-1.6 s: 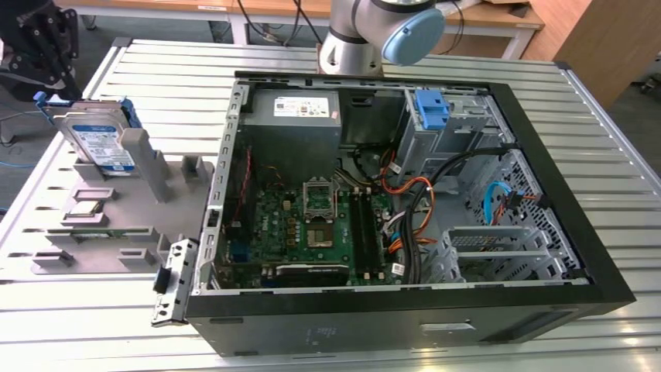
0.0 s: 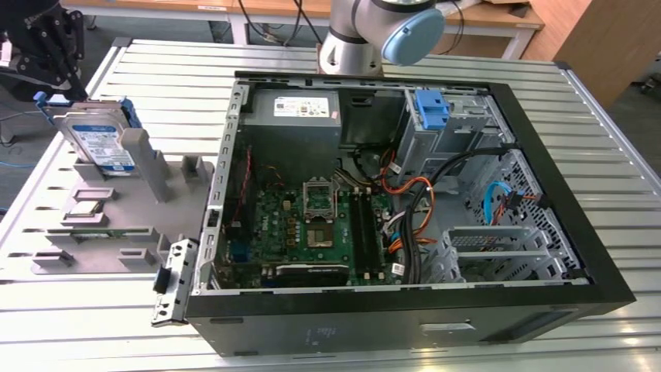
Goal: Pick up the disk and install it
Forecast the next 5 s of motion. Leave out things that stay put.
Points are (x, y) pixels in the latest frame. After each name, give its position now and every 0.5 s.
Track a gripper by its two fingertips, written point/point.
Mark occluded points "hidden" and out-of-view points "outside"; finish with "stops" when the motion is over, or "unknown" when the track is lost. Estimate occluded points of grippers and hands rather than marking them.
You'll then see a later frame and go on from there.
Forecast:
black robot gripper: (80, 101)/(82, 98) (80, 101)/(82, 98) (80, 101)/(82, 98) (77, 104)/(84, 96) (75, 106)/(87, 93) (75, 108)/(88, 92) (75, 109)/(88, 92) (75, 109)/(88, 92) (76, 110)/(90, 92) stops

